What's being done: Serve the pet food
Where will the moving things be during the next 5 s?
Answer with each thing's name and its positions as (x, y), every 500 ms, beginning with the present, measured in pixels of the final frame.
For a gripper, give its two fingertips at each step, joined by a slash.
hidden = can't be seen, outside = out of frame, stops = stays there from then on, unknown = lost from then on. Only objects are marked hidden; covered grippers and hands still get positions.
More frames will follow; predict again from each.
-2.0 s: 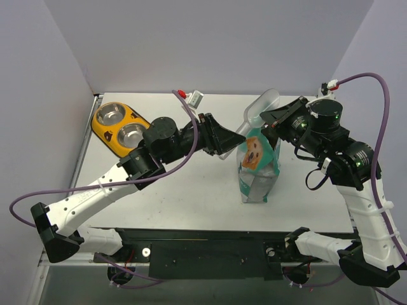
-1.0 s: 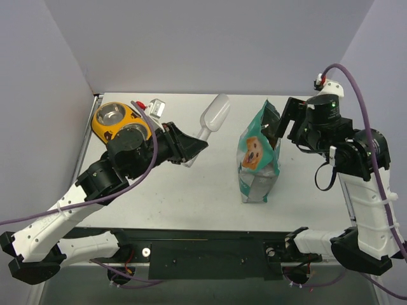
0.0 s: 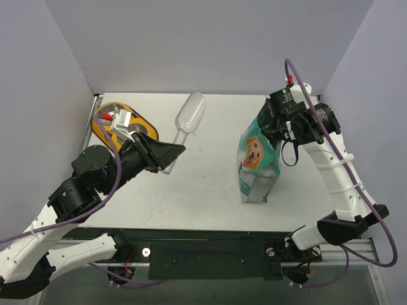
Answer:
clear plastic scoop: (186, 123) (188, 121) (189, 121) (173, 127) (166, 135) (180, 138) (188, 146) (191, 155) (198, 160) (218, 162) (227, 159)
teal pet food bag: (259, 156) (266, 157) (265, 157) (250, 161) (240, 161) (237, 161) (232, 163) (227, 166) (224, 170) (231, 169) (240, 165)
robot's left gripper: (181, 146)/(184, 146) (179, 149)/(183, 149) (183, 142)/(187, 142) (167, 147)/(171, 146) (157, 155)/(162, 154) (180, 153)/(184, 152) (178, 154)/(181, 151) (179, 169)/(182, 165) (185, 169)/(188, 164) (202, 171)/(206, 167) (211, 165)/(214, 164)
robot's right gripper: (280, 133)/(282, 133) (305, 134)/(307, 134) (292, 130)/(294, 130) (241, 128)/(243, 128) (218, 132)/(220, 131) (225, 136)/(227, 135) (214, 142)/(216, 141) (207, 150)/(209, 149) (202, 155)/(204, 154) (210, 155)/(212, 154) (228, 149)/(229, 148)

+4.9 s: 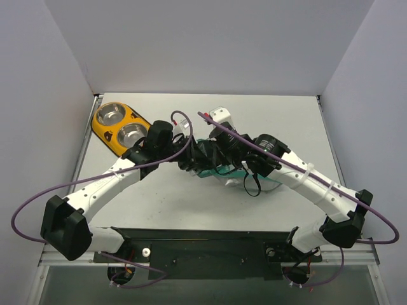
clear plastic scoop: (227, 160) (230, 156) (228, 153) (226, 150) (225, 147) (240, 152) (250, 151) (252, 150) (249, 148) (250, 139) (249, 139)
teal pet food bag: (238, 165) (247, 164) (248, 162) (249, 161) (251, 159) (254, 159) (261, 155) (266, 153) (267, 152) stops
robot's left gripper: (210, 166)/(213, 165) (221, 159)/(223, 157) (217, 156)/(218, 155) (212, 156)/(214, 154) (211, 153)/(214, 149) (234, 157)/(237, 153) (244, 156)/(247, 153) (244, 153)/(246, 150) (239, 156)/(240, 153) (241, 147)/(242, 144) (239, 150)/(240, 147)
robot's right gripper: (224, 151)/(226, 150) (246, 137)/(248, 136) (259, 132)/(261, 131) (263, 131)/(265, 130) (256, 132)/(258, 131) (257, 131)/(258, 131) (266, 134)/(268, 134) (277, 130)/(279, 130) (280, 130)/(282, 129) (285, 128)/(287, 128) (288, 127)/(290, 127)

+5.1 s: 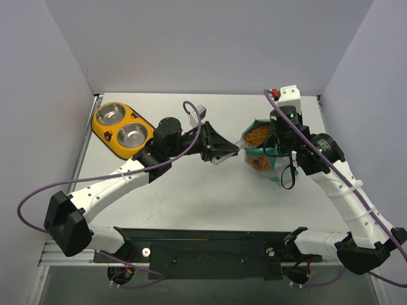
clear plastic scoop: (249, 140) (248, 139) (239, 131) (210, 108) (172, 105) (147, 117) (127, 123) (128, 134) (130, 140) (129, 138) (129, 135)
robot's left gripper: (237, 151)/(238, 148) (234, 151)/(235, 148) (226, 144)/(227, 141) (202, 123)/(202, 120) (170, 118)/(169, 115) (144, 133)/(143, 130) (128, 137)/(127, 133) (128, 143)/(126, 140) (131, 148)/(130, 144) (131, 143)/(129, 138) (130, 135)/(129, 130)
robot's right gripper: (288, 128)/(290, 127) (292, 127)/(294, 127) (293, 127)/(295, 127) (294, 128)/(296, 128) (295, 130)/(297, 130) (290, 133)/(292, 133) (286, 137)/(288, 137) stops

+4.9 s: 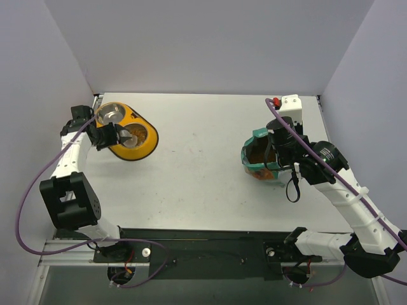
clear plastic scoop: (127, 138) (133, 127) (194, 113) (207, 123) (229, 143) (245, 148) (259, 150) (267, 152) (270, 151) (272, 149) (274, 144)
teal pet food bag: (266, 156) (266, 156) (268, 155) (268, 154) (270, 153) (269, 154) (268, 155) (268, 156) (270, 155) (273, 154) (275, 152)
robot's left gripper: (130, 138)/(129, 133) (139, 128)/(138, 123) (192, 119)/(195, 115) (194, 139)/(197, 136) (218, 157)/(221, 155) (234, 158)/(237, 153) (250, 152)/(252, 146) (267, 157)/(270, 152) (270, 159)/(273, 155) (266, 157)/(270, 154) (267, 149)/(270, 145)
robot's right gripper: (287, 136)/(289, 136) (287, 136)/(289, 136) (289, 134)/(291, 134) (284, 130)/(286, 129) (281, 126)/(283, 126) (275, 129)/(277, 128) (274, 128)/(276, 128) (276, 130)/(278, 129) (278, 133)/(280, 133) (278, 135)/(280, 135) (282, 129)/(284, 129)

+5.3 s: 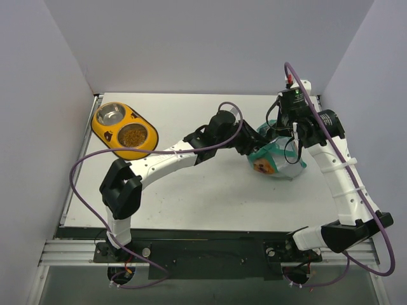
clear plastic scoop: (275, 140) (269, 135) (268, 136) (264, 137) (263, 136) (263, 134) (262, 131) (261, 133) (260, 136) (242, 120) (215, 103)
robot's left gripper: (267, 146)/(270, 142) (262, 139)/(265, 135) (262, 142)/(264, 138) (254, 145)/(257, 142) (252, 145)/(253, 141) (251, 145)/(253, 141) (247, 144)/(248, 141) (245, 150)/(246, 148) (244, 149)/(245, 146) (238, 146)/(238, 144) (203, 117)/(203, 114)
robot's right gripper: (284, 128)/(286, 128) (292, 123)/(293, 123) (294, 121)/(296, 121) (296, 121)/(298, 121) (297, 123)/(299, 123) (297, 123)/(299, 123) (298, 123)/(300, 124) (298, 124)/(300, 125) (299, 124)/(301, 124) (299, 124)/(301, 125) (298, 127)/(300, 127)

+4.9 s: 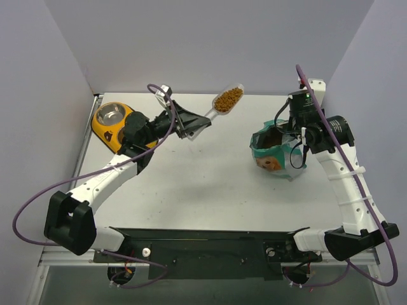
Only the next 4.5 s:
clear plastic scoop: (222, 106) (175, 87) (129, 89) (114, 107) (111, 119) (110, 121) (110, 118) (109, 115) (122, 116) (166, 151)
robot's left gripper: (210, 122)/(210, 120) (168, 98)/(167, 95) (130, 101)/(128, 97) (116, 116)/(115, 113) (115, 127)/(113, 123) (114, 122)/(113, 118) (114, 117)/(112, 112) (113, 113)/(112, 108) (125, 115)/(126, 110) (165, 163)/(169, 160)
robot's right gripper: (298, 127)/(300, 127) (296, 127)/(298, 128) (295, 128)/(297, 128) (296, 130)/(298, 130) (296, 129)/(298, 130) (296, 130)/(298, 130) (296, 130)/(298, 130) (296, 130)/(298, 130) (295, 130)/(297, 130) (292, 134)/(293, 134)

